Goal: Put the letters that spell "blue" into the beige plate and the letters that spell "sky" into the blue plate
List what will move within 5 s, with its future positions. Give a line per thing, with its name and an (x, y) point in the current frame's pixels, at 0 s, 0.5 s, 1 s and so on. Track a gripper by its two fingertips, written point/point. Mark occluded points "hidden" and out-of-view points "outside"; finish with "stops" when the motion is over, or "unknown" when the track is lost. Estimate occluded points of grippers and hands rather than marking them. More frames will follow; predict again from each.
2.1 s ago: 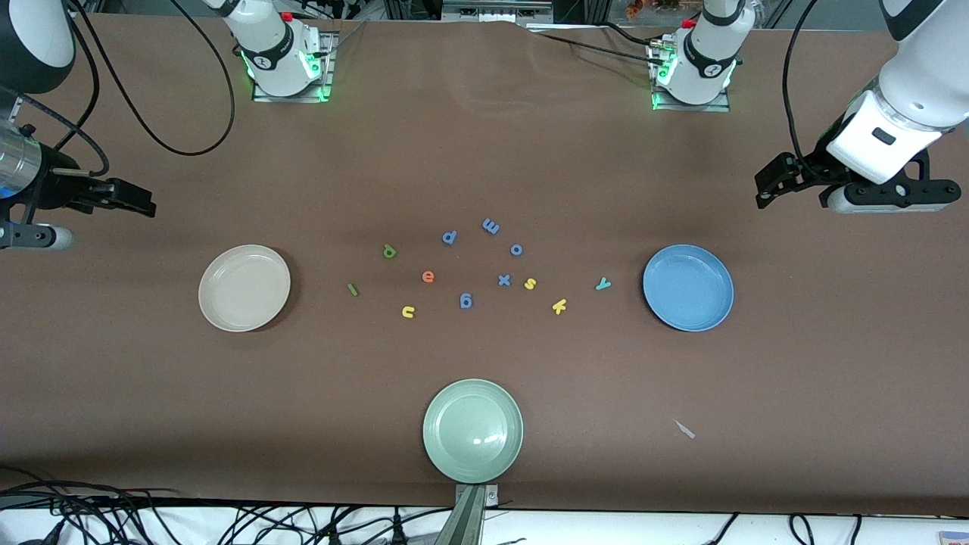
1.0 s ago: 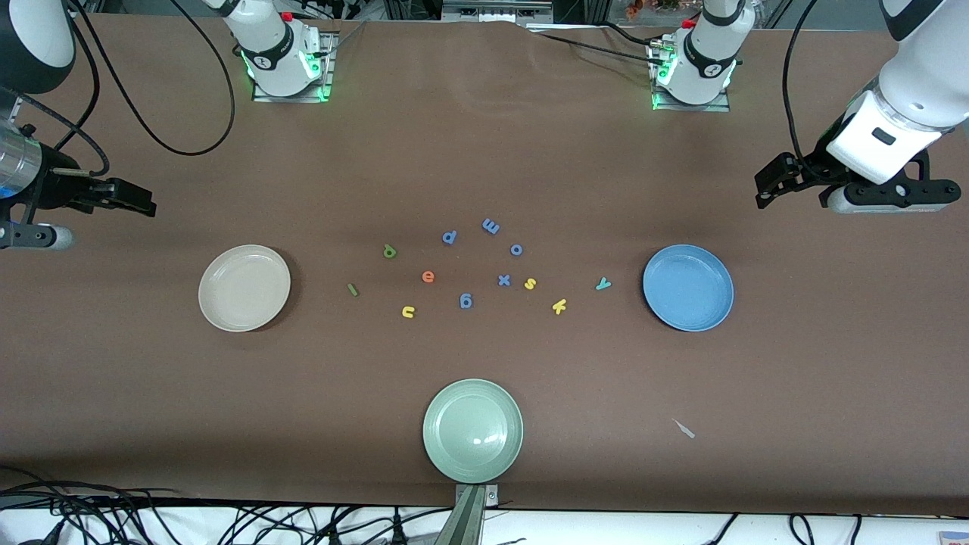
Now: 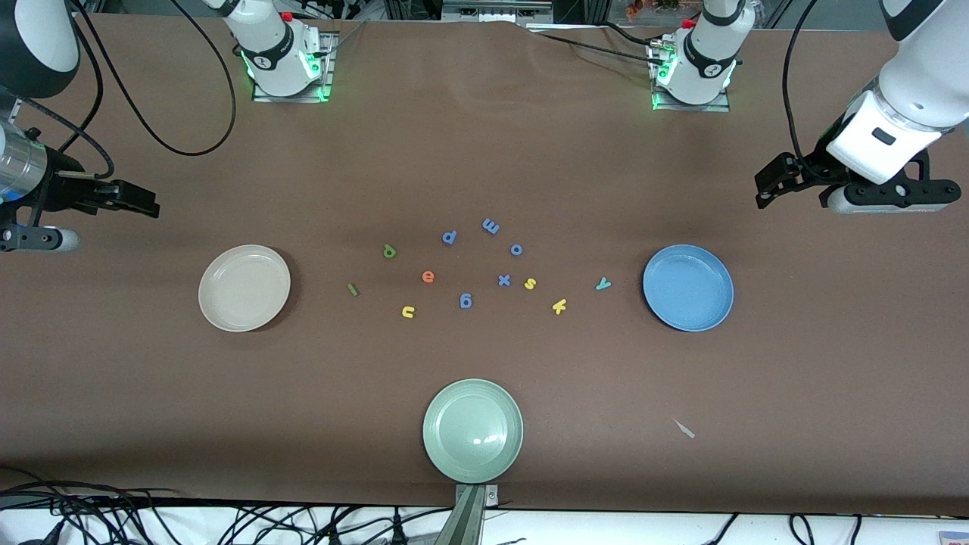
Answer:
robot's left gripper: (761, 202)/(819, 200) (761, 202)/(819, 200) (760, 202)/(819, 200) (760, 202)/(819, 200) (760, 202)/(819, 200) (760, 202)/(818, 200) (760, 202)/(818, 200) (760, 202)/(818, 200) (760, 202)/(818, 200) (760, 202)/(818, 200) (718, 220)/(771, 221)
robot's right gripper: (100, 210)/(156, 212) (150, 233)/(205, 230) (229, 276)/(277, 268) (283, 298)/(326, 289) (316, 285)/(354, 274) (328, 283)/(365, 271) (336, 288)/(363, 278) (340, 290)/(361, 283) (345, 292)/(356, 288) (339, 298)/(342, 297) (273, 298)/(276, 297)

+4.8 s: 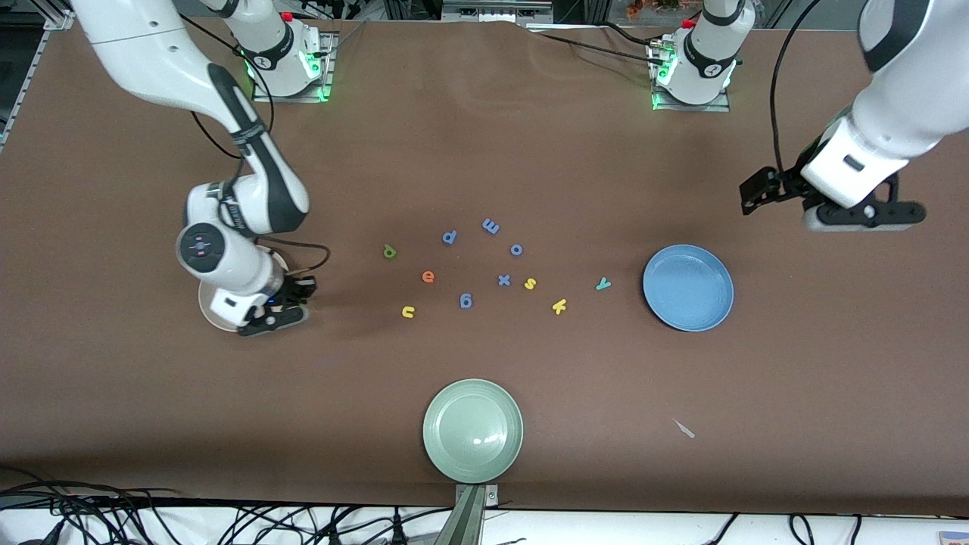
robot's left gripper: (746, 208)/(802, 207) (655, 240)/(705, 246) (588, 267)/(628, 290) (547, 271)/(577, 300) (540, 283)/(563, 312) (555, 303)/(561, 311) (587, 304)/(594, 313) (699, 298)/(707, 306) (689, 295)/(699, 305) (683, 284)/(714, 314) (671, 289)/(704, 320)
robot's right gripper: (298, 302)/(302, 301) (255, 295)/(261, 294) (264, 293)/(299, 287) (327, 273)/(366, 273) (349, 254)/(387, 255) (367, 246)/(404, 244) (365, 251)/(400, 250) (372, 252)/(397, 251) (379, 252)/(396, 251) (383, 253)/(395, 252) (338, 273)/(351, 271)

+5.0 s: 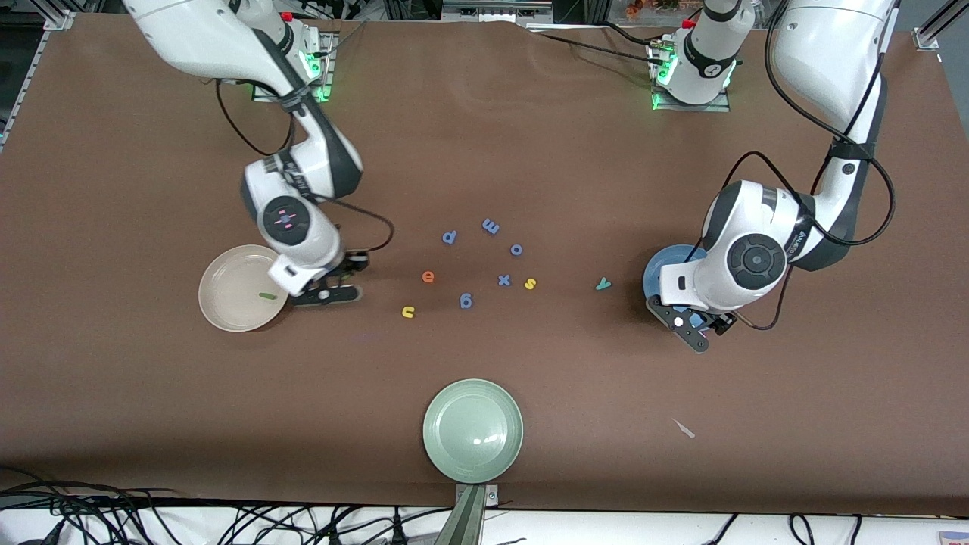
yellow letter u: (407, 312) (407, 312) (407, 312) (407, 312) (407, 312) (407, 312) (408, 313) (390, 313) (317, 301) (263, 286) hidden
teal letter y: (603, 283) (603, 283) (603, 283) (603, 283) hidden hidden hidden hidden hidden (692, 319) (692, 319)
robot's left gripper: (671, 290)/(704, 320) (674, 291)/(708, 322) (671, 292)/(705, 323) (639, 285)/(674, 313) (596, 274)/(627, 300) (601, 276)/(620, 293) (606, 284)/(614, 291) (669, 292)/(678, 300) (681, 285)/(703, 305) (606, 269)/(644, 289) (529, 262)/(564, 285)
robot's right gripper: (334, 274)/(348, 272) (245, 290)/(259, 288) (242, 300)/(283, 297) (310, 299)/(352, 303) (367, 300)/(406, 311) (387, 304)/(423, 314) (403, 308)/(417, 312) (396, 312)/(406, 315) (302, 301)/(314, 301) (243, 282)/(256, 280) (265, 279)/(305, 277)

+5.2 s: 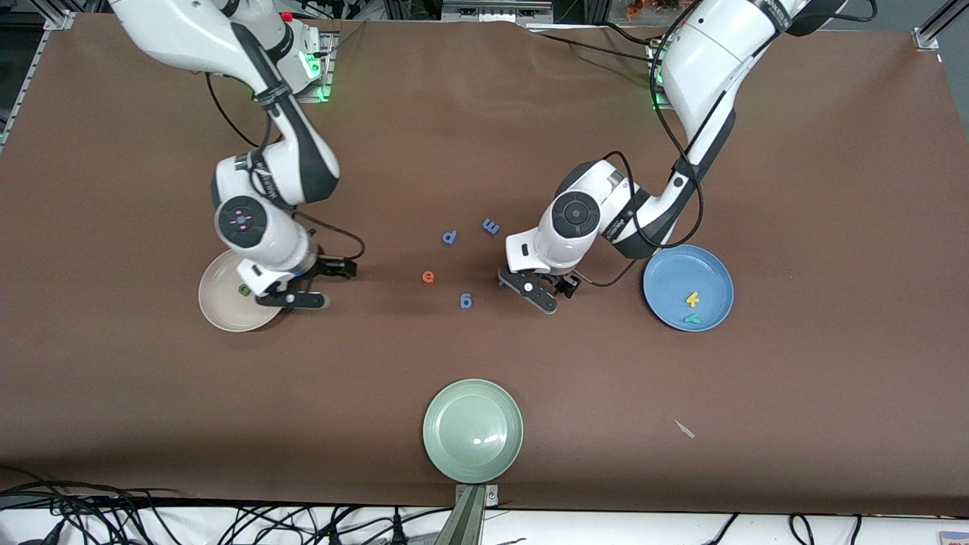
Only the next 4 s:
orange letter e: (428, 277) (428, 277) hidden (428, 277) hidden hidden hidden (250, 301) (250, 301)
yellow letter s: hidden hidden (530, 283) hidden hidden hidden hidden (666, 295) (666, 295)
robot's left gripper: (525, 267)/(556, 289) (525, 275)/(546, 292) (526, 277)/(538, 287) (562, 286)/(569, 291) (660, 283)/(668, 290) (670, 276)/(691, 295) (678, 271)/(718, 302) (720, 250)/(777, 276) (792, 205)/(852, 210)
robot's right gripper: (306, 273)/(347, 275) (383, 272)/(422, 277) (406, 279)/(444, 283) (422, 278)/(439, 280) (409, 286)/(420, 287) (289, 287)/(302, 286) (233, 287)/(259, 286) (228, 284)/(274, 281) (201, 246)/(252, 240)

